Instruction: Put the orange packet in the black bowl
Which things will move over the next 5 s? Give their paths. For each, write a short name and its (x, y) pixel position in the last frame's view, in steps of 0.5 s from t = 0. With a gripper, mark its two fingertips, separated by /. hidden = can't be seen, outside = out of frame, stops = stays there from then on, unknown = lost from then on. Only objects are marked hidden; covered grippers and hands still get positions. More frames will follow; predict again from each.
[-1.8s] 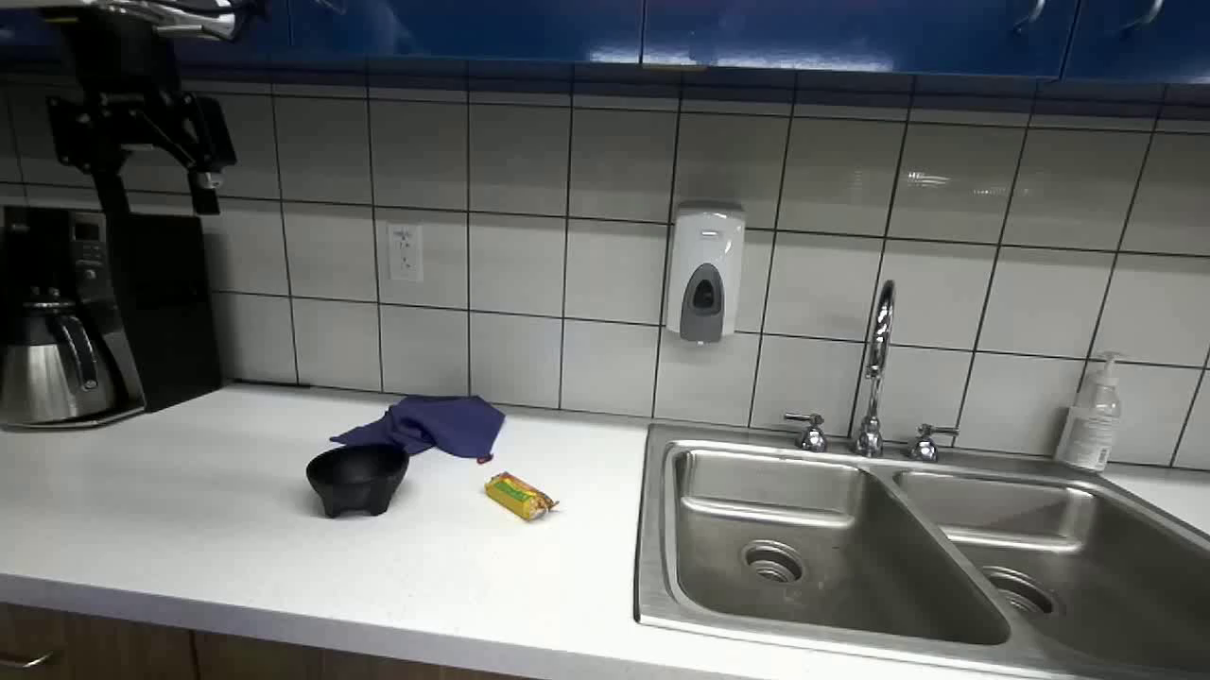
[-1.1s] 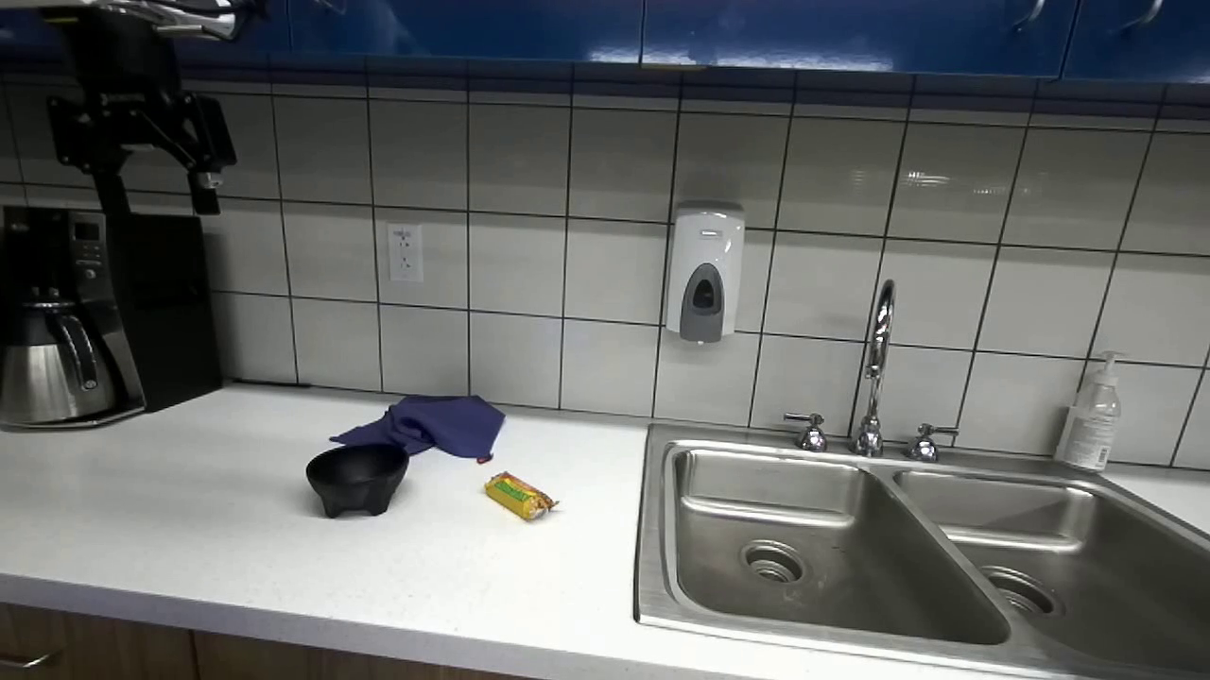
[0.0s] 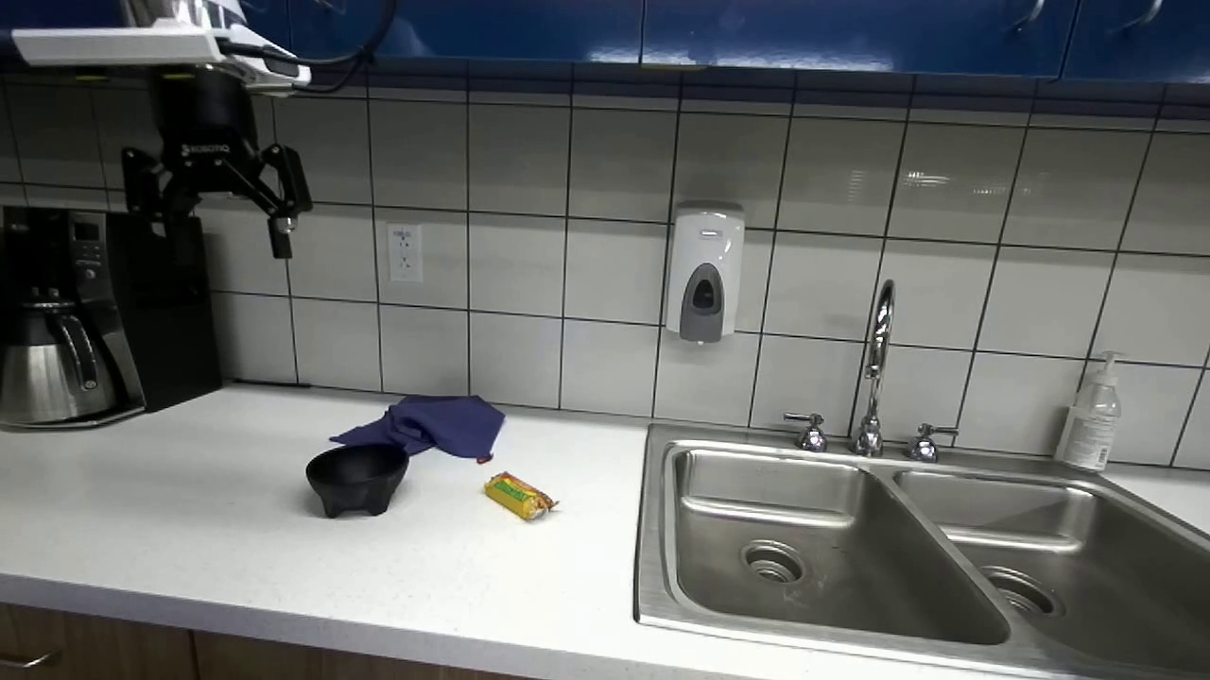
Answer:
gripper: (283, 256)/(189, 261) (358, 285)/(264, 293) (437, 324)/(351, 334) (465, 361)/(389, 373) (488, 382)/(419, 394) (510, 403)/(442, 414) (525, 423)/(460, 435) (535, 442)/(471, 457) (536, 457)/(475, 473) (541, 462)/(484, 479) (540, 472)/(486, 489)

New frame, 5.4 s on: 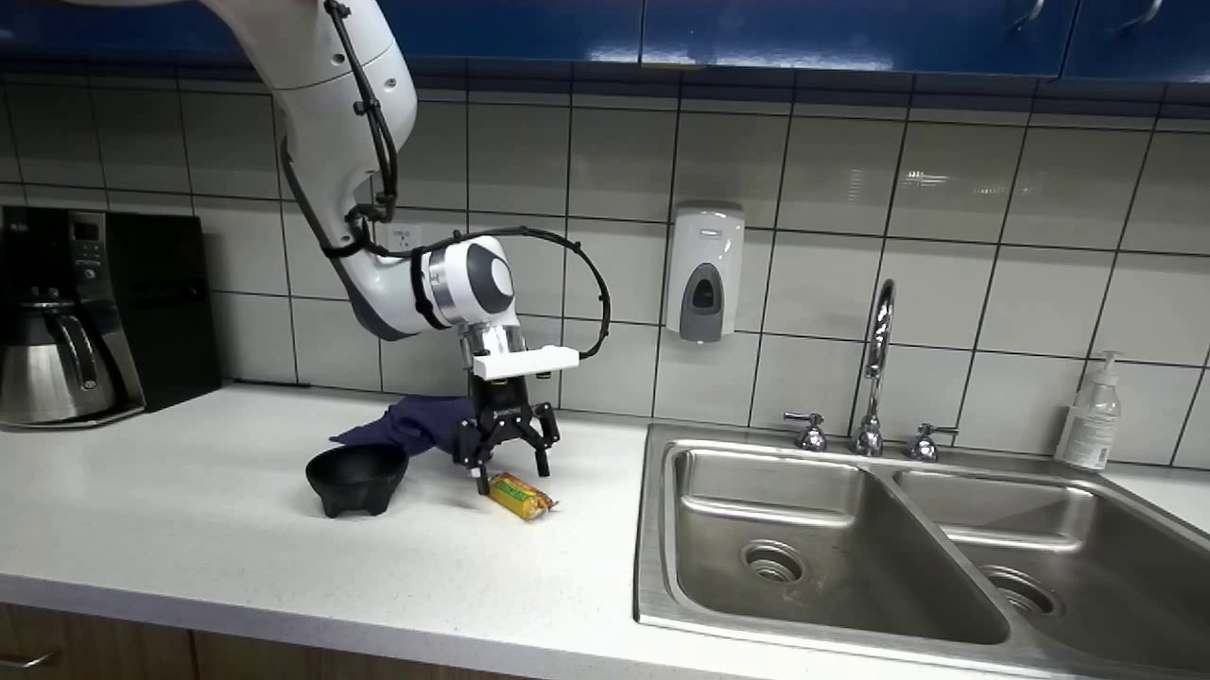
orange snack packet: (520, 497) (520, 497) (520, 496) (522, 491) (514, 464) (490, 449) (462, 442) (434, 440) (405, 441) (385, 450) (377, 460)
gripper: (541, 479)/(488, 496) (543, 490)/(491, 506) (534, 502)/(510, 511) (535, 496)/(511, 504) (530, 468)/(506, 477) (506, 452)/(482, 461) (477, 445)/(452, 454) (447, 441)/(422, 451) (421, 441)/(395, 452) (401, 450)/(375, 462) (403, 451)/(361, 470)

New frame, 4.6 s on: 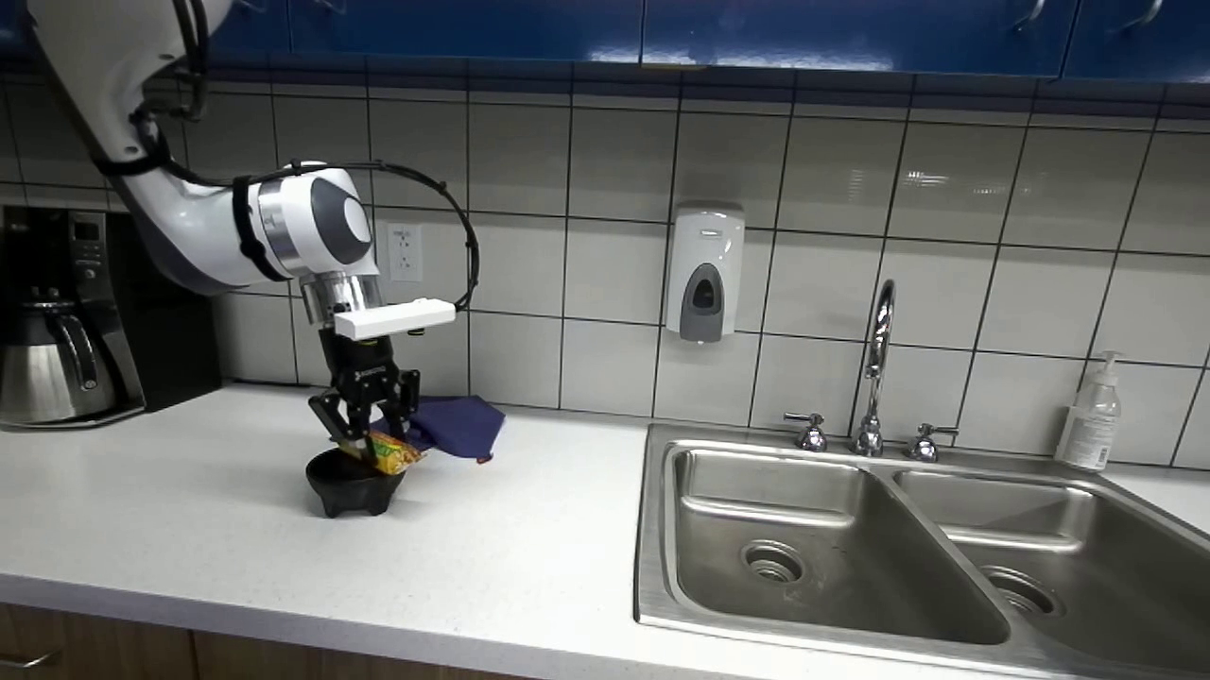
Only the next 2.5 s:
gripper: (399, 452)/(373, 464) (405, 448)/(356, 470) (407, 438)/(348, 463) (395, 430)/(321, 450) (376, 437)/(288, 450) (349, 457)/(247, 467)

